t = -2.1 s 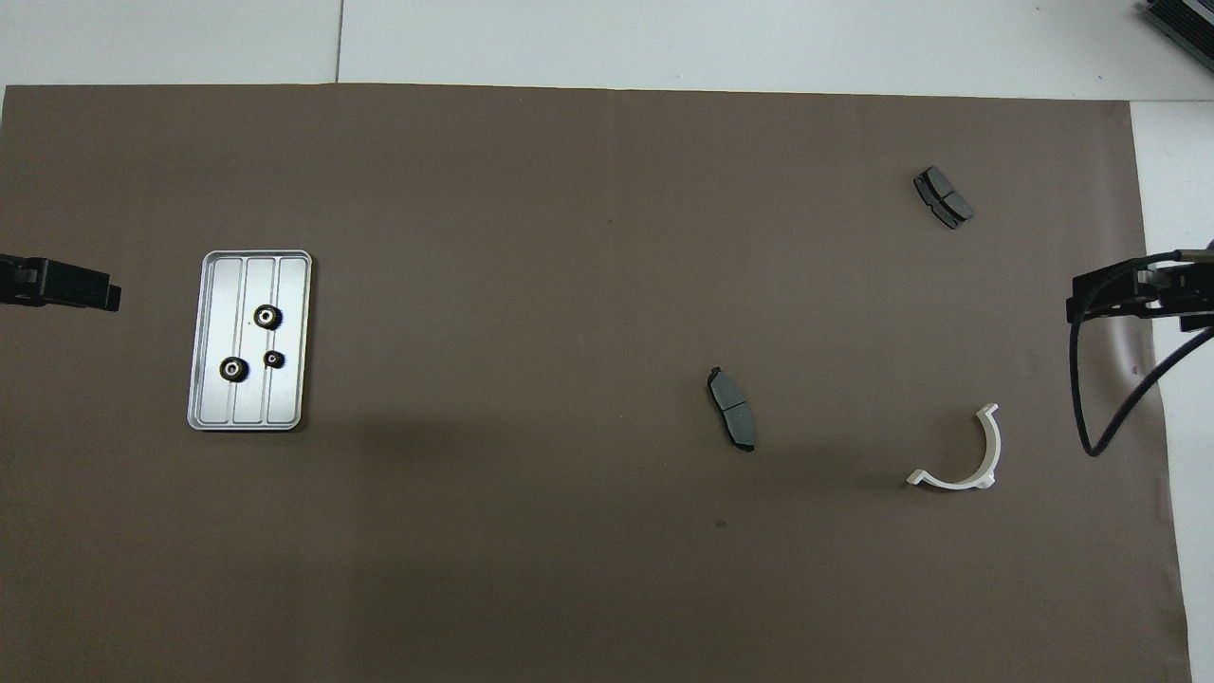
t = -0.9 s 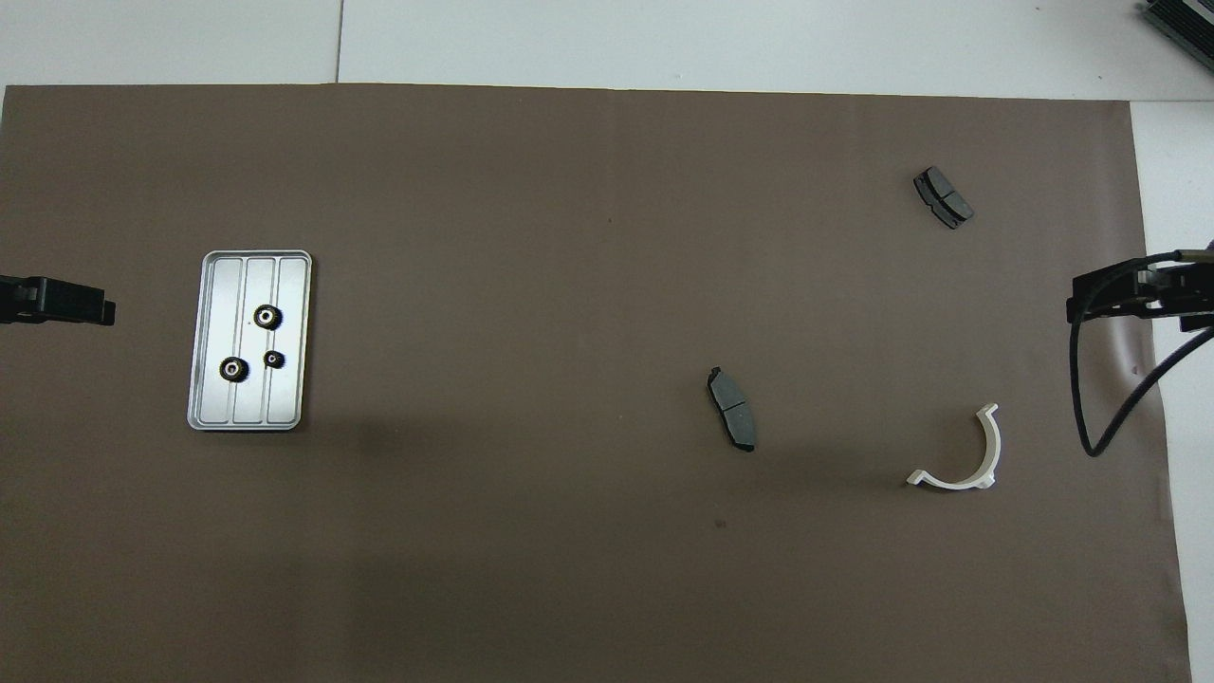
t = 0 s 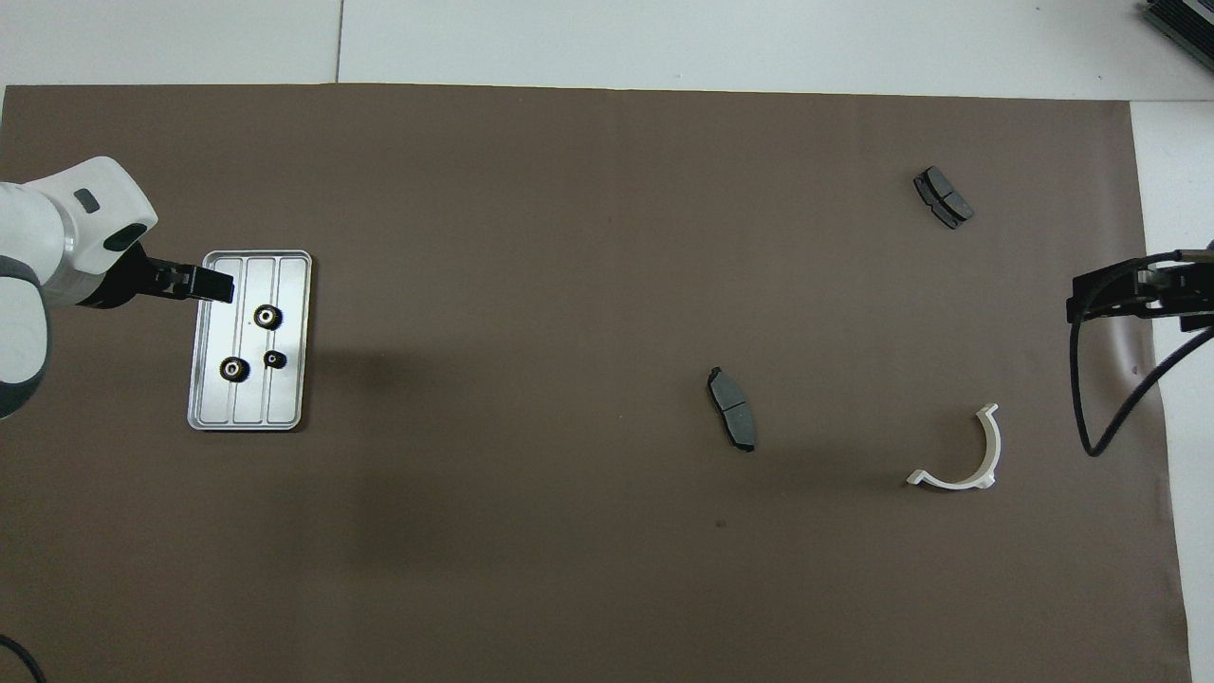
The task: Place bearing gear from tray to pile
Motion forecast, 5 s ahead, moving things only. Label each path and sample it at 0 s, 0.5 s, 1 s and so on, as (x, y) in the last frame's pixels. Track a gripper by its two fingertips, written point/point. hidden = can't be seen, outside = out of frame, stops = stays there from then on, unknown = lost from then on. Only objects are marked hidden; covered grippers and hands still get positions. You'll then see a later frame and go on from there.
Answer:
left gripper: (233, 283)/(231, 300) (272, 296)/(270, 313) (311, 303)/(307, 320) (315, 298)/(308, 313) (309, 298)/(275, 305) (299, 298)/(260, 304) (300, 299)/(257, 305) (300, 306)/(252, 311) stops

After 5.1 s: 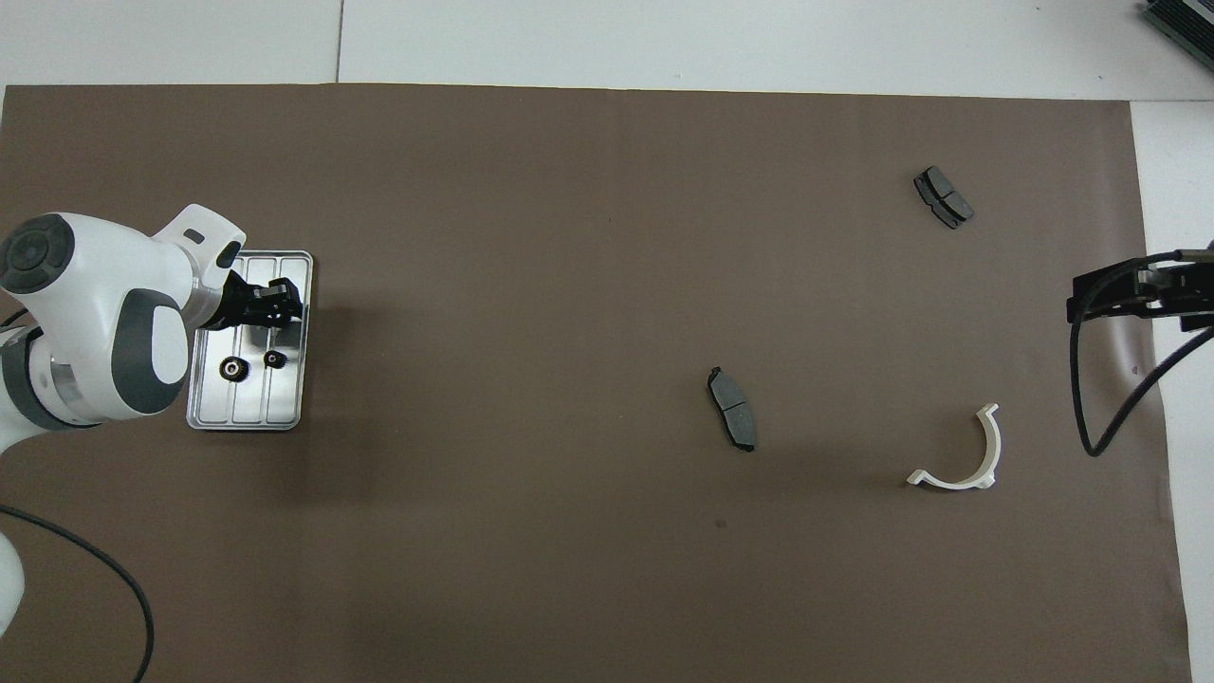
black bearing gear with silver centre: (267, 317) (271, 317) (280, 290) (360, 295) hidden hidden hidden (607, 374) stops
left gripper: (298, 315)/(256, 321) (286, 315)/(260, 319) (293, 288)/(269, 292) (373, 291)/(349, 299) (521, 325)/(504, 340) (590, 349)/(575, 366) (620, 355)/(601, 377) (587, 324)/(560, 348) (433, 302)/(401, 315) (285, 325)/(251, 327) (280, 342)/(245, 345)
right gripper: (1068, 317)/(1070, 296) (1068, 317)/(1070, 296) (1068, 317)/(1070, 296) (1068, 317)/(1070, 296) (1083, 317)/(1085, 295) (1101, 314)/(1103, 292) (1108, 311)/(1110, 289) (1087, 307)/(1089, 285) (913, 301)/(919, 281) (649, 302)/(664, 284) (612, 335)/(633, 315)

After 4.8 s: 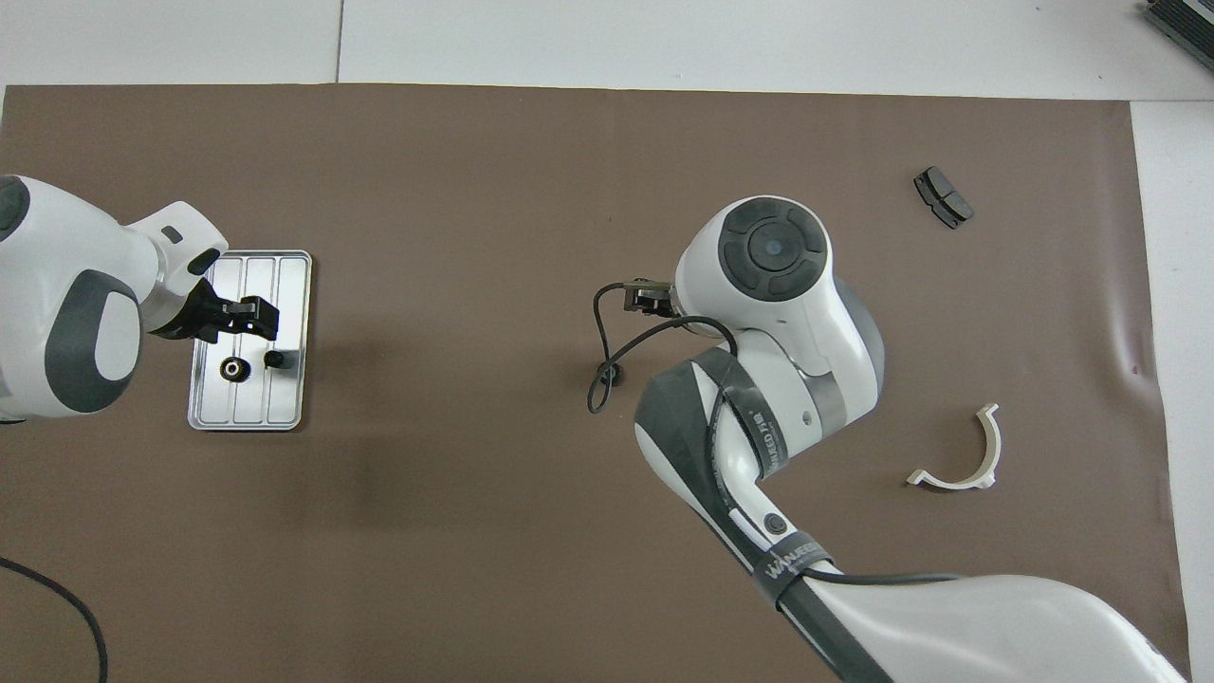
black bearing gear with silver centre: (607, 374) hidden hidden hidden hidden hidden hidden hidden hidden hidden (912, 281)
small black bearing gear: (275, 359) (275, 359) (275, 359) (275, 359) (275, 359) (275, 359) (275, 359) (273, 352) (324, 343) (479, 351) hidden
left gripper: (277, 332)/(243, 334) (285, 358)/(248, 364) (285, 343)/(247, 374) (294, 347)/(258, 376) (294, 350)/(263, 374) (293, 352)/(265, 372) (285, 353)/(269, 366) (283, 346)/(267, 360) (334, 337)/(319, 350) (489, 345)/(473, 357) (595, 353)/(581, 365)
right gripper: (628, 311)/(645, 292) (586, 374)/(613, 353) (586, 387)/(617, 364) (588, 387)/(620, 362) (591, 386)/(620, 362) (595, 384)/(619, 364) (598, 381)/(616, 366) (605, 371)/(624, 356) (677, 337)/(696, 322) (842, 298)/(860, 283) (912, 283)/(930, 268)

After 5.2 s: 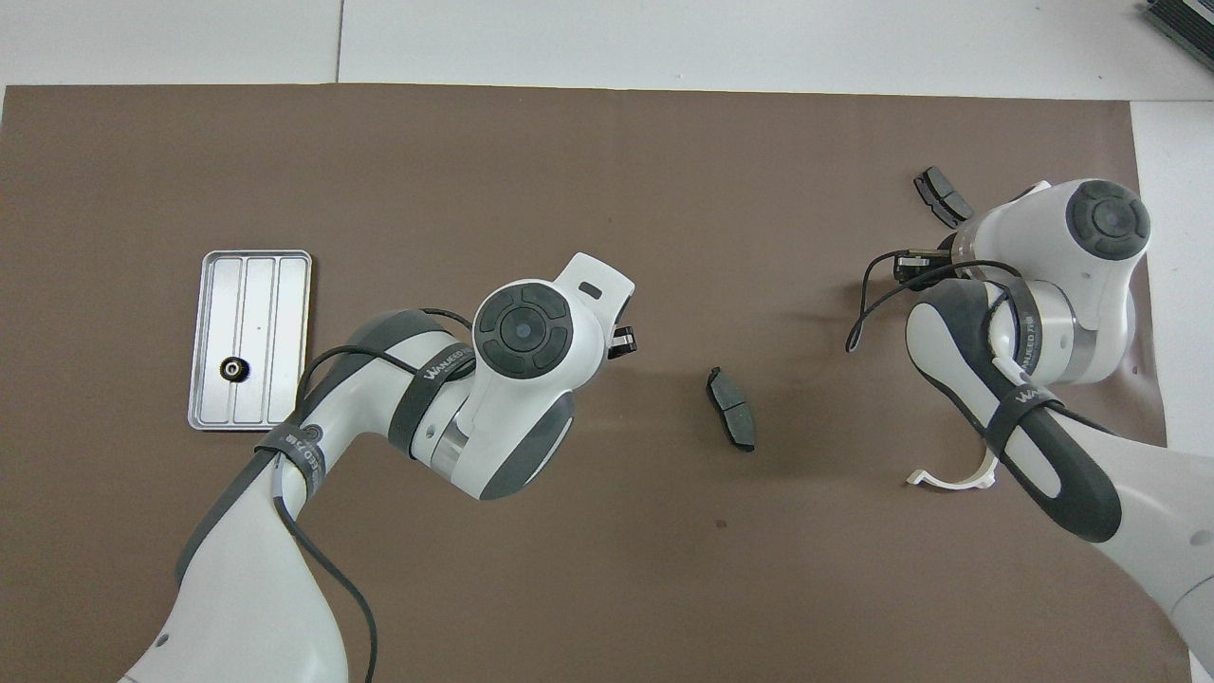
black bearing gear with silver centre: (233, 368) hidden (233, 368) (233, 368) (233, 368) (233, 368) (233, 368) (233, 368) (238, 371) (240, 370) (296, 339)
left gripper: (624, 357)/(611, 370) (567, 296)/(543, 309) (426, 297)/(399, 303) (301, 322)/(270, 323) (257, 356)/(224, 356) (247, 363)/(211, 366) (251, 361)/(213, 368) (255, 363)/(217, 372) (253, 367)/(226, 375) (254, 367)/(229, 374) (308, 336)/(285, 343)
right gripper: (903, 286)/(922, 271) (907, 256)/(928, 235) (801, 274)/(817, 254) (660, 328)/(679, 308) (606, 390)/(633, 367) (609, 404)/(638, 380) (615, 403)/(644, 378) (619, 399)/(643, 379) (623, 395)/(640, 382) (624, 395)/(639, 383) (662, 361)/(677, 350)

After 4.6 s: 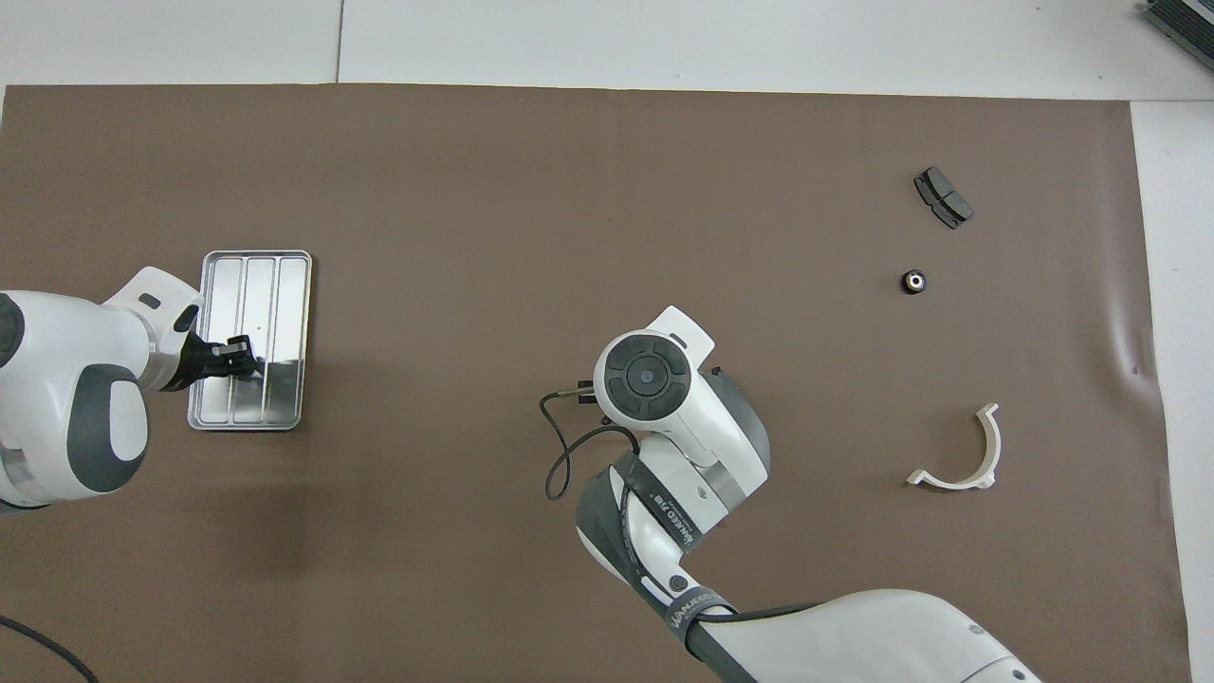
black bearing gear with silver centre: (241, 370) (310, 332) (441, 351) (565, 373) (580, 364) (580, 359) (580, 359) (580, 359) hidden hidden hidden
left gripper: (254, 366)/(230, 374) (322, 328)/(299, 336) (452, 345)/(431, 356) (576, 367)/(557, 380) (597, 336)/(572, 350) (568, 308)/(540, 322) (387, 301)/(356, 306) (223, 317)/(189, 317) (178, 320)/(156, 326) (157, 315)/(148, 328) (160, 311)/(151, 325)
right gripper: (624, 395)/(639, 383) (673, 352)/(688, 341) (805, 284)/(820, 272) (841, 253)/(857, 242) (830, 245)/(847, 231) (814, 237)/(835, 219) (713, 271)/(733, 254) (599, 325)/(620, 307) (571, 357)/(598, 335) (563, 378)/(594, 353) (564, 375)/(595, 350)

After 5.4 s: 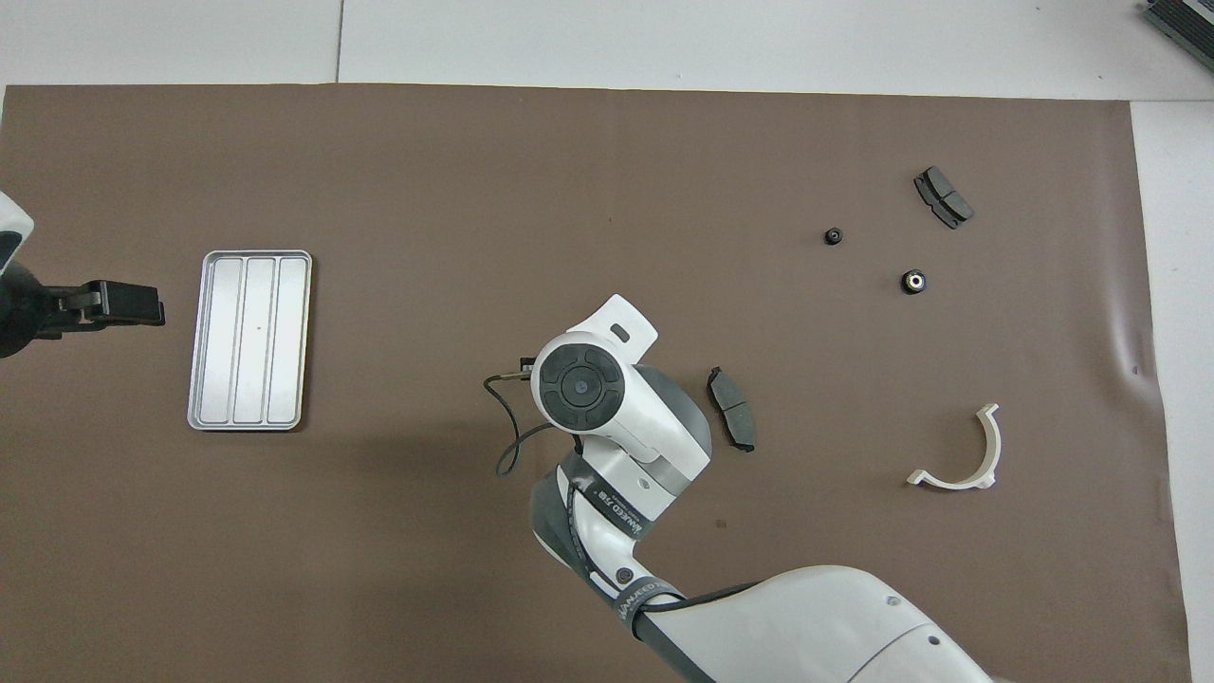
right gripper: (565, 372)/(596, 347) (568, 369)/(593, 348) (572, 365)/(591, 350) (648, 312)/(667, 297) (827, 292)/(846, 277) (866, 332)/(885, 317) (855, 331)/(877, 314) (867, 308)/(889, 288) (950, 283)/(963, 264) (1058, 298)/(1063, 279) (1100, 319)/(1104, 298)

